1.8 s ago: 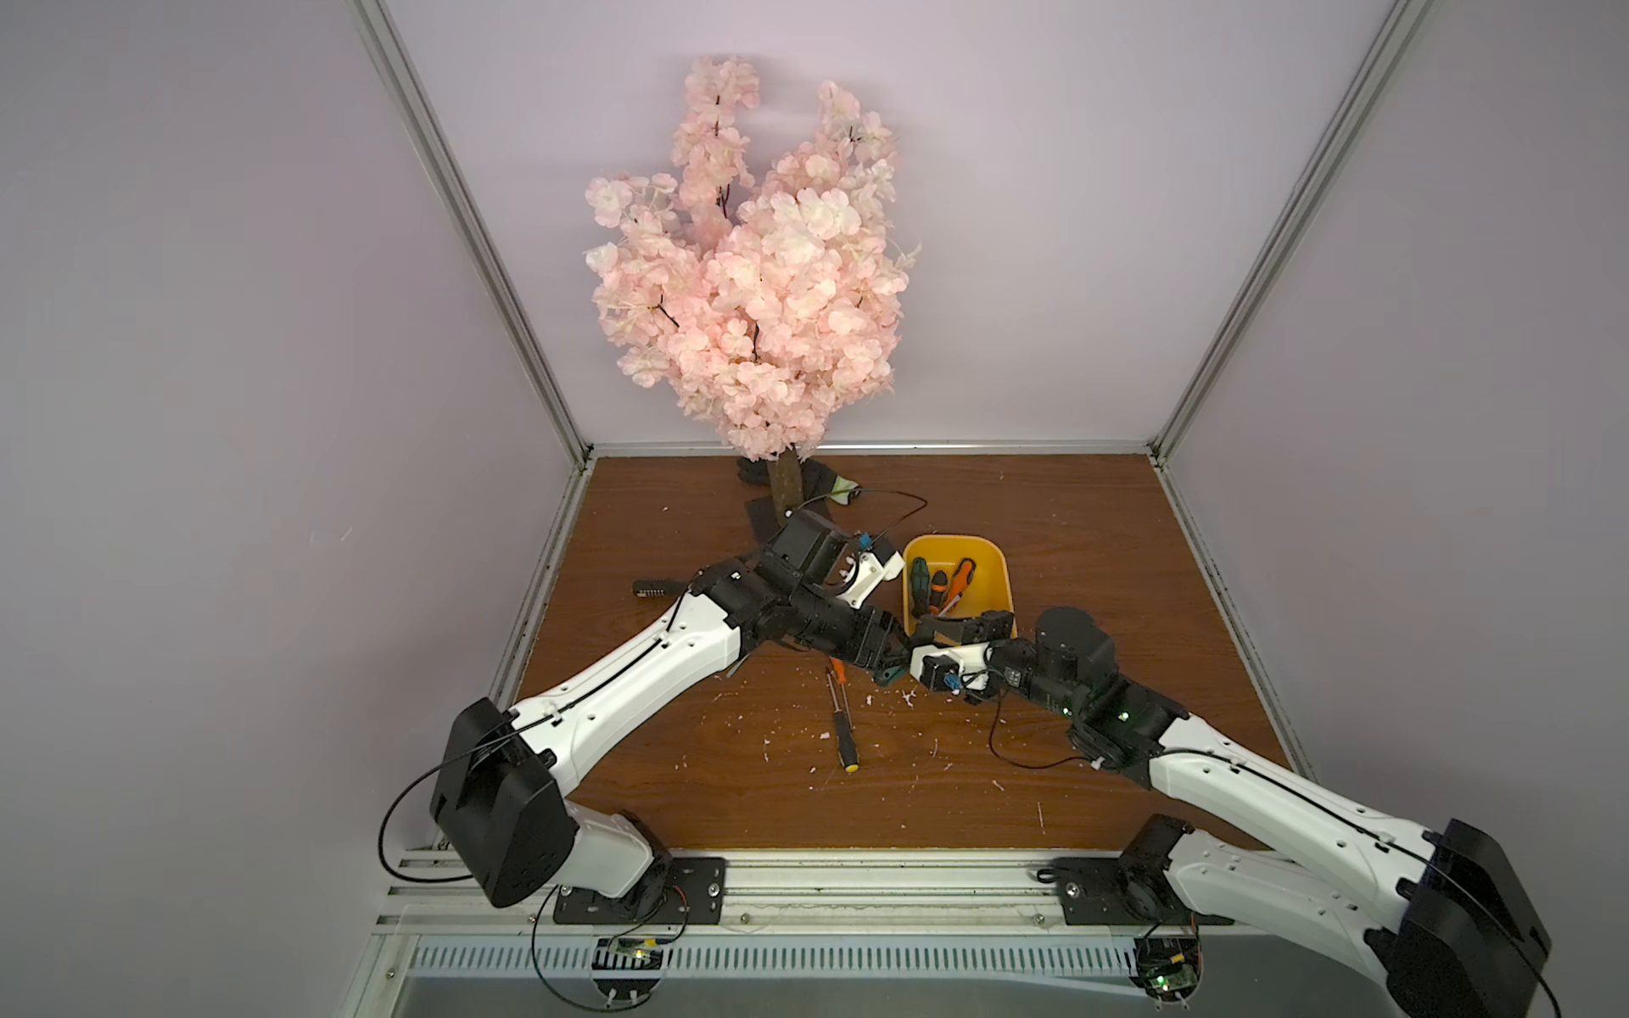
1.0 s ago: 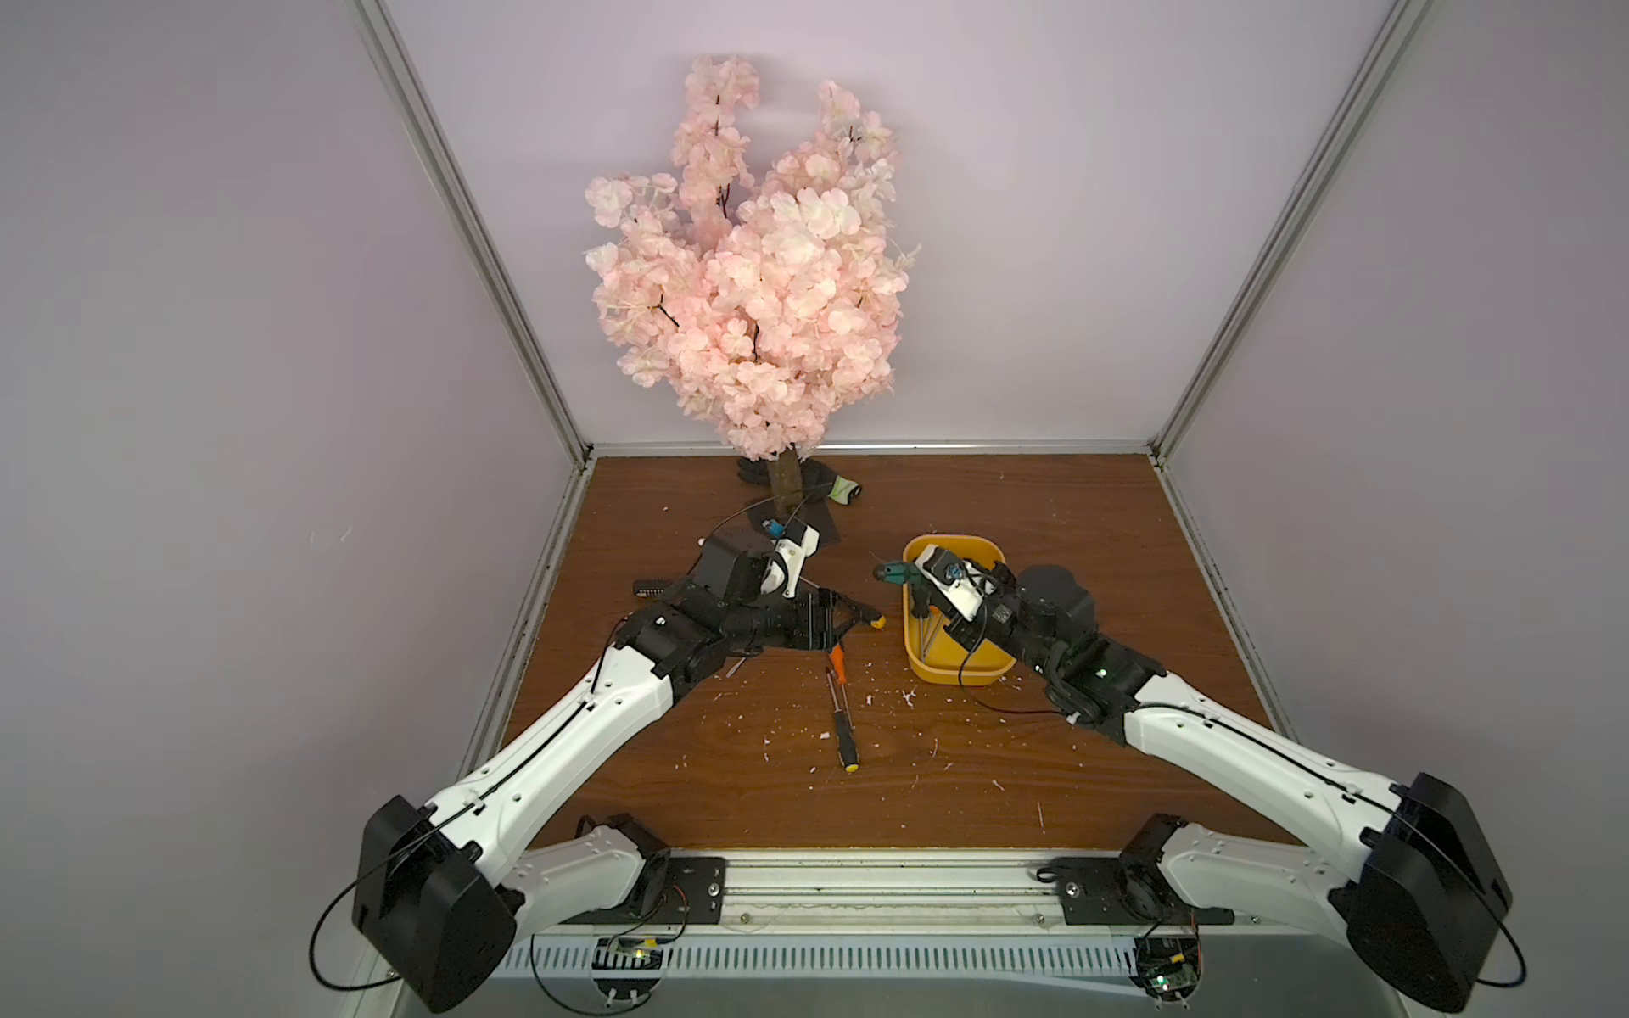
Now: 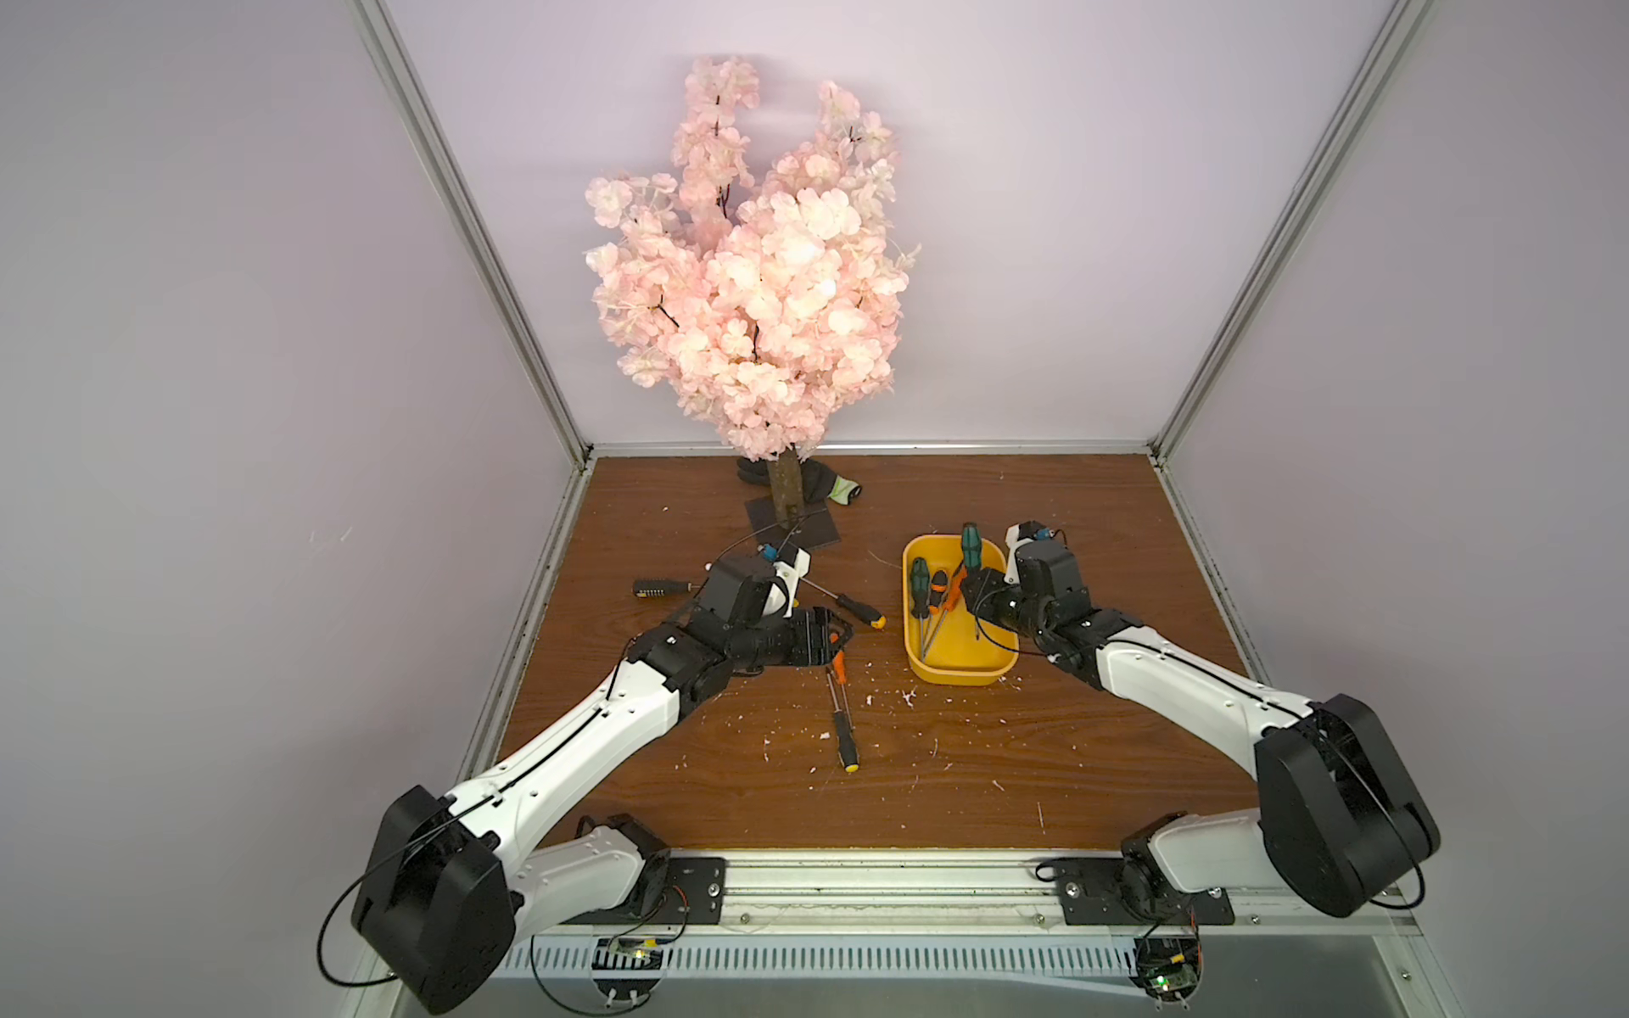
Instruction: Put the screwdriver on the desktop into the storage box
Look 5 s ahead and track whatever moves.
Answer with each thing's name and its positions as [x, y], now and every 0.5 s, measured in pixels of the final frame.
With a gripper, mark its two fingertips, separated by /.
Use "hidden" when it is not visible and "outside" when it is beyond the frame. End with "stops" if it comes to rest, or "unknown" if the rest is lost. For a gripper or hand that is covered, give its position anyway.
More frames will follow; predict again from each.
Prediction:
black screwdriver with yellow cap: [843, 725] [843, 725] [843, 725] [843, 725] [843, 725] [843, 725] [843, 725] hidden hidden [903, 622] [912, 629]
orange-handled screwdriver: [840, 677] [840, 677] [840, 677] [840, 677] [840, 677] hidden [840, 677] hidden hidden [878, 654] [878, 654]
robot's left gripper: [818, 631]/[851, 630] [818, 632]/[851, 630] [814, 639]/[847, 637] [822, 658]/[852, 658] [827, 705]/[860, 705] [831, 736]/[862, 737] [834, 748]/[854, 750] [823, 738]/[838, 740] [862, 653]/[876, 655] [892, 644]/[903, 647] [900, 652]/[910, 654]
robot's right gripper: [962, 581]/[975, 587] [971, 596]/[982, 605] [967, 599]/[982, 614] [967, 577]/[983, 589] [986, 564]/[1006, 570] [1003, 581]/[1025, 587] [1006, 583]/[1027, 589] [1004, 578]/[1025, 582] [977, 587]/[999, 572] [928, 633]/[945, 598] [918, 627]/[928, 589]

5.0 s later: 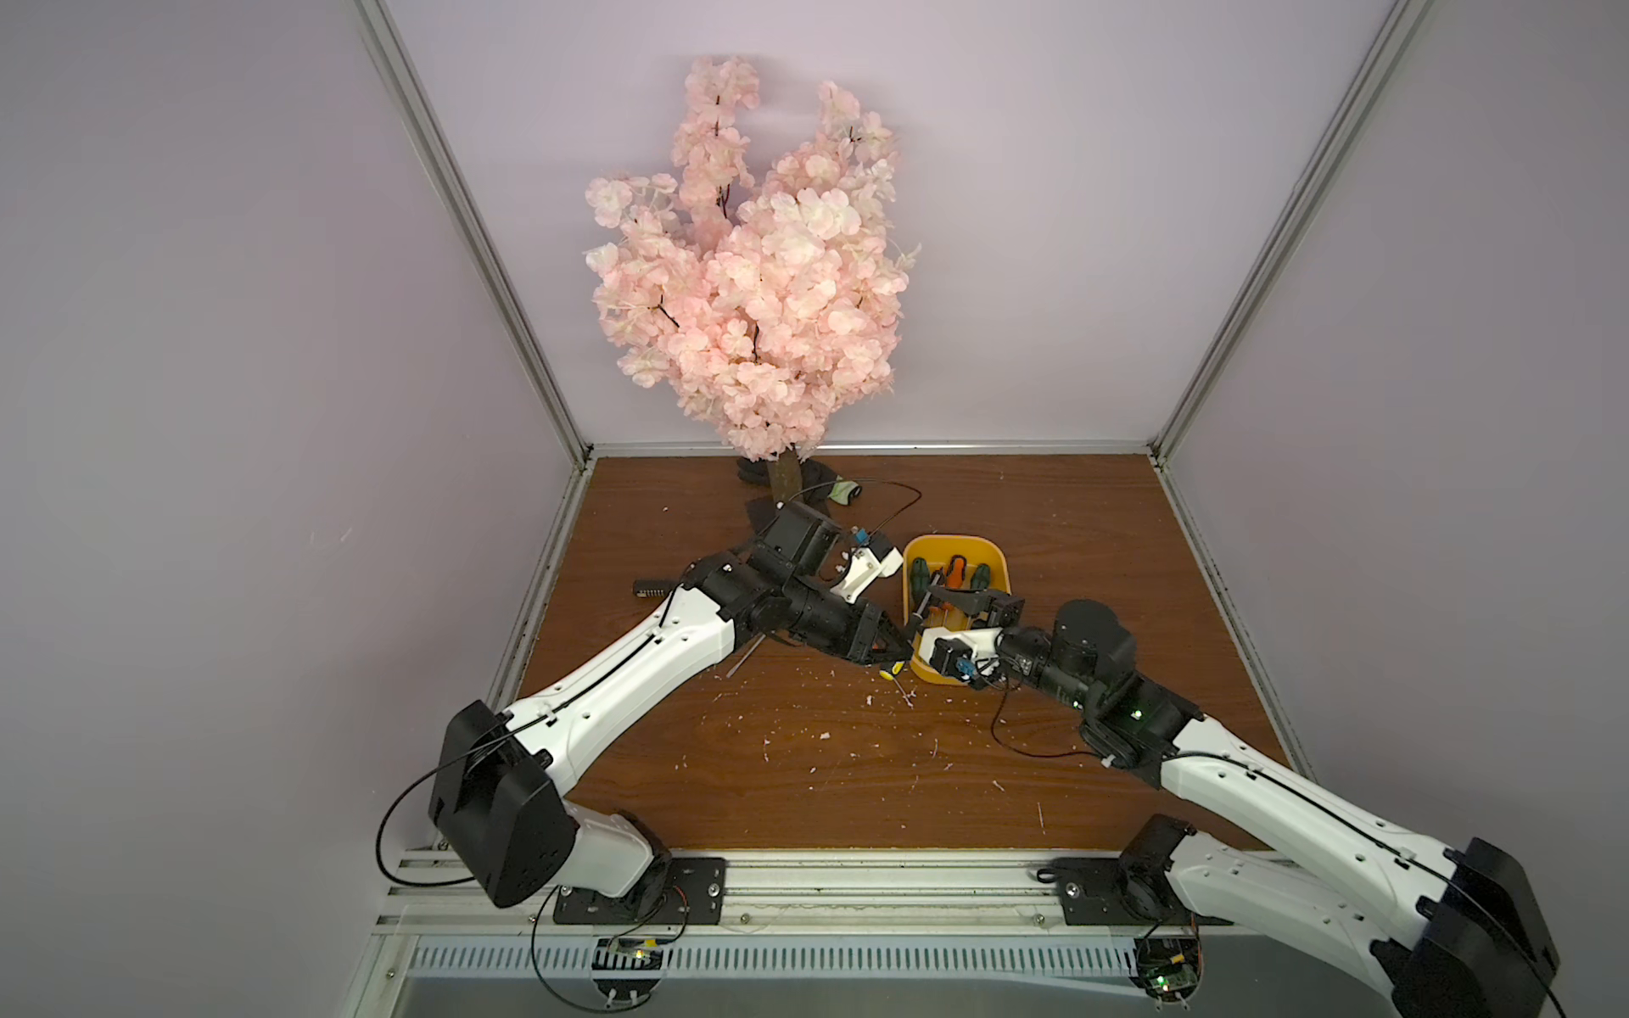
black screwdriver with yellow cap: [911, 629] [916, 636] [914, 636] [923, 608] [949, 570] [961, 589] [964, 606] stops
robot's left gripper: [900, 652]/[910, 655] [903, 654]/[913, 657] [892, 646]/[908, 649] [814, 594]/[841, 592] [809, 622]/[836, 617] [814, 639]/[842, 634] [812, 642]/[841, 637] [808, 642]/[837, 636] [792, 637]/[824, 630] [770, 616]/[803, 612] [764, 618]/[794, 617]
robot's right gripper: [918, 627]/[930, 588] [914, 629]/[919, 598] [911, 637]/[913, 624] [918, 605]/[924, 594] [942, 566]/[951, 563] [951, 585]/[959, 588] [955, 599]/[971, 607] [956, 578]/[972, 586] [958, 562]/[976, 565] [975, 573]/[993, 572] [983, 577]/[1002, 576]

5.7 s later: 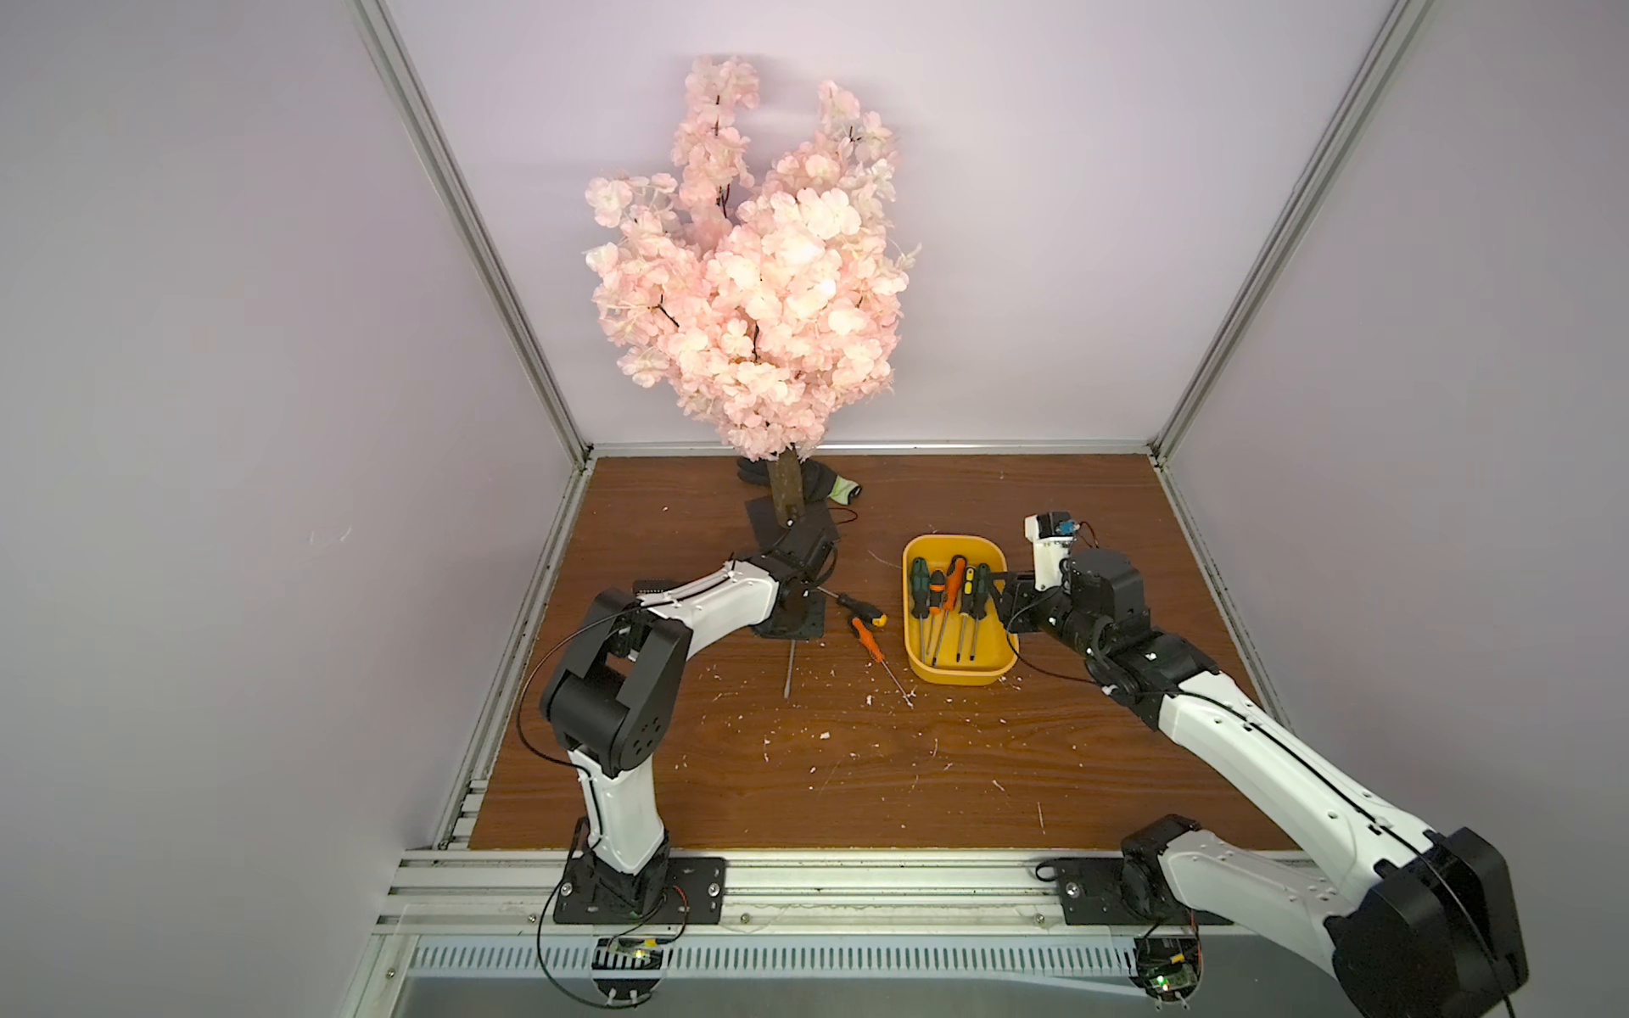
yellow-handled screwdriver: [792, 644] [881, 594] [934, 587] [937, 611] stops
robot's left gripper: [794, 626]/[802, 626] [891, 564]/[899, 564] [945, 569]/[953, 569] [947, 588]/[957, 587] [942, 586]/[961, 585] [931, 557]/[953, 556] [852, 614]/[874, 614] [783, 633]/[809, 628] [761, 636]/[788, 630] stops
robot's right gripper: [985, 576]/[1004, 575] [987, 575]/[1006, 574] [1008, 578]/[1028, 577] [1019, 585]/[1040, 585] [1019, 587]/[1040, 586] [1005, 588]/[1027, 587] [921, 601]/[939, 594] [859, 607]/[878, 597] [845, 625]/[864, 614] stops

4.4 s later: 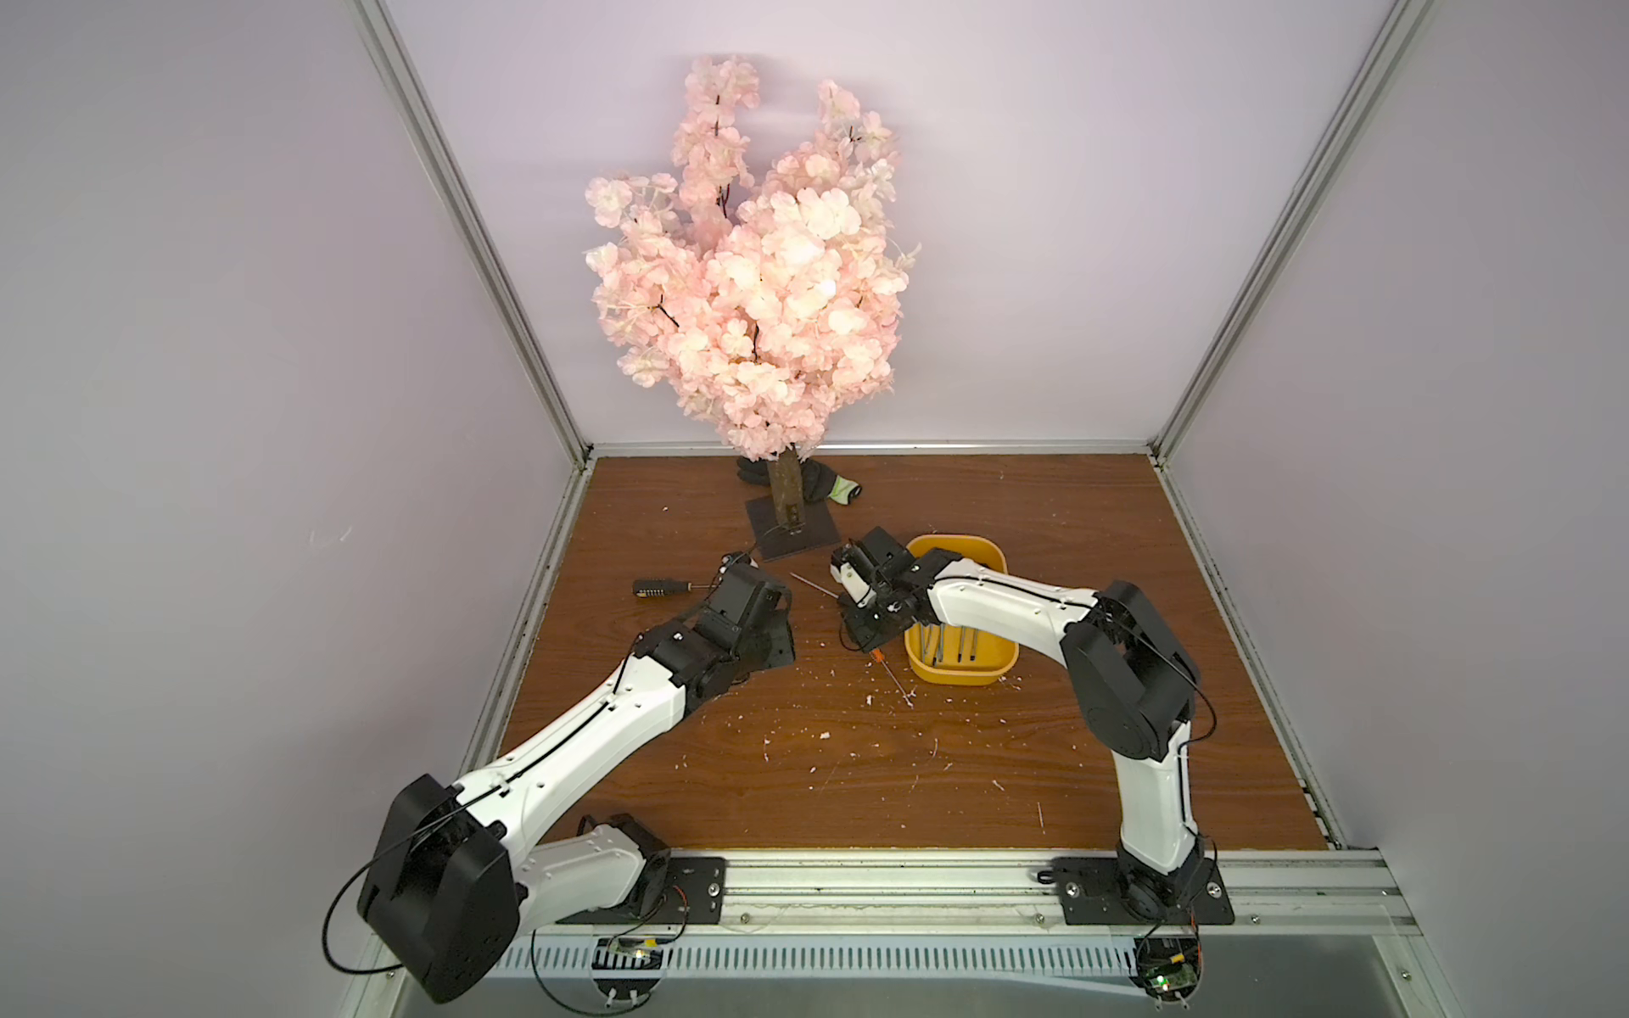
orange-handled screwdriver: [878, 654] [879, 652] [880, 649] [877, 653] [873, 662] [886, 624] [945, 602] [960, 601] stops
robot's left gripper: [760, 638]/[787, 631] [759, 639]/[786, 633] [759, 639]/[786, 633] [758, 640]/[785, 632] [757, 639]/[784, 631] [762, 635]/[789, 628] [783, 629]/[809, 623] [786, 626]/[812, 620] stops
robot's right gripper: [850, 634]/[869, 623] [847, 635]/[865, 624] [843, 637]/[861, 626] [843, 645]/[861, 633] [843, 650]/[855, 641] [842, 620]/[855, 612] [938, 563]/[952, 563] [942, 560]/[956, 562] [945, 570]/[960, 573] [944, 569]/[964, 573] [957, 557]/[977, 560]

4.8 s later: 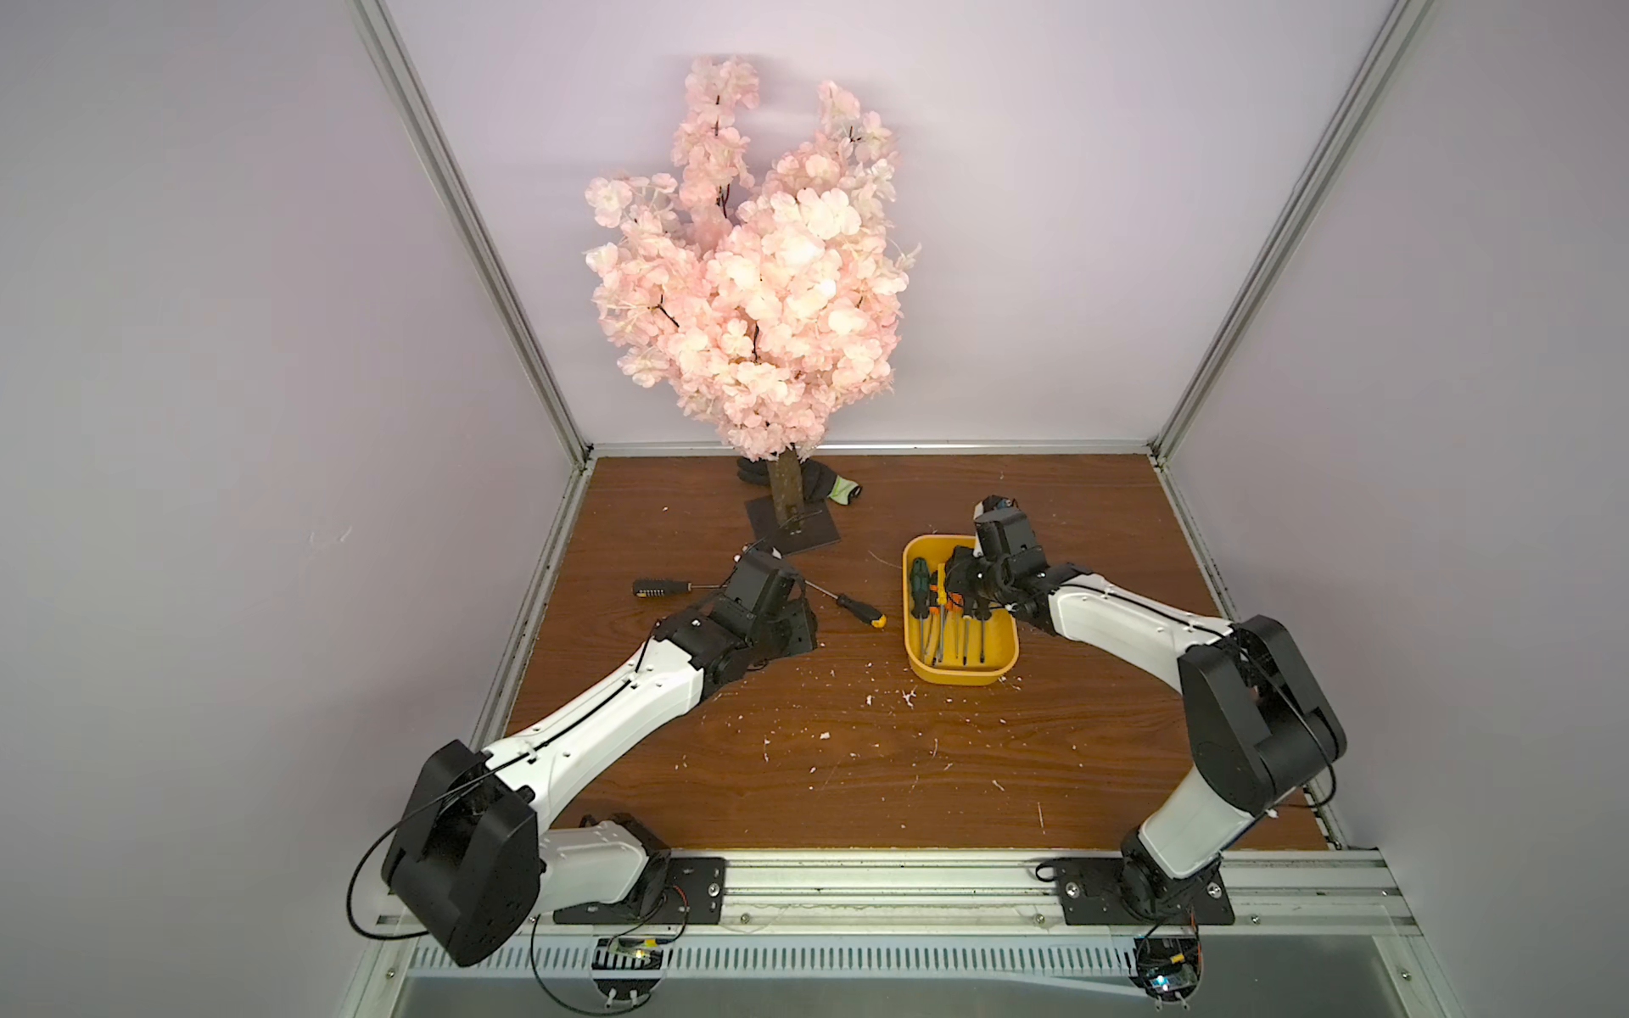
black screwdriver with orange cap: [843, 601] [843, 601] [843, 601] [843, 601] [843, 601] [836, 609] [839, 621] [850, 605] [903, 582] [937, 568] [942, 585]
robot's left gripper: [786, 627]/[815, 621] [813, 593]/[848, 593] [830, 580]/[863, 599] [840, 582]/[861, 610] [846, 593]/[859, 619] [853, 598]/[862, 621] [857, 612]/[862, 622] [859, 602]/[865, 608] [912, 558]/[919, 561] [946, 549]/[953, 550] [941, 570]/[951, 570]
robot's right gripper: [946, 563]/[966, 567] [976, 577]/[997, 578] [1004, 590]/[1026, 589] [1011, 596]/[1034, 594] [1020, 597]/[1043, 596] stops

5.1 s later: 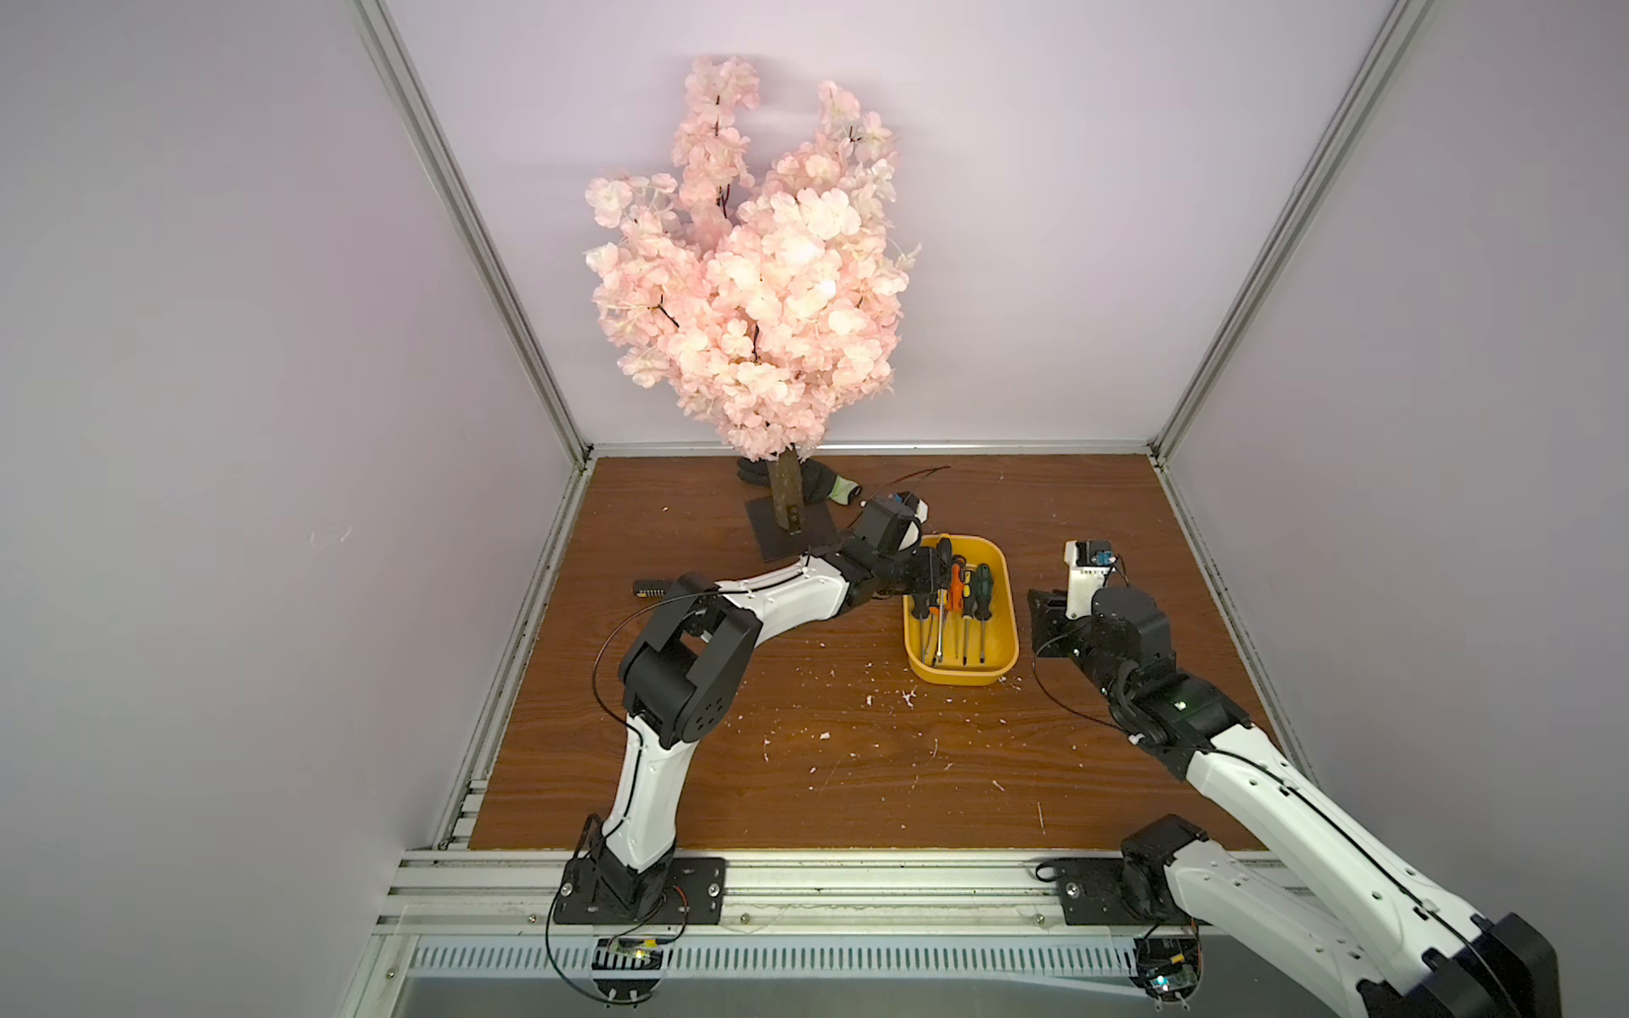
robot's left gripper: [938, 572]/[951, 571] [933, 566]/[952, 566] [864, 555]/[887, 559] [731, 548]/[765, 552] [669, 568]/[705, 571] [667, 577]/[701, 582] [643, 568]/[679, 573] [650, 577]/[681, 580] [651, 587]/[682, 590] [664, 596]/[692, 598] [665, 604]/[692, 603]

